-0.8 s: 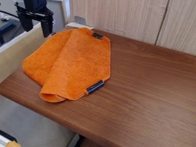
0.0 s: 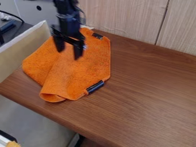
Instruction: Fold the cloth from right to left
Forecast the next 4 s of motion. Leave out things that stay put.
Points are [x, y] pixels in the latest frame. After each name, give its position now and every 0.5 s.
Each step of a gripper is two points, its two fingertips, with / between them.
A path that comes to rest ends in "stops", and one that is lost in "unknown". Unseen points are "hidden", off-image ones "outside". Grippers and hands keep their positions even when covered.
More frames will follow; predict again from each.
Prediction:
orange cloth: [70, 63] [70, 63] [70, 63] [71, 63] [66, 58] [63, 55] [61, 54] [61, 55] [61, 56]
black robot gripper: [61, 52]/[78, 59] [80, 69]/[95, 81] [85, 79]/[96, 91] [90, 84]/[95, 88] [88, 69]/[92, 71] [71, 50]/[75, 52] [59, 42]/[64, 44] [53, 48]/[63, 52] [47, 55]/[62, 60]

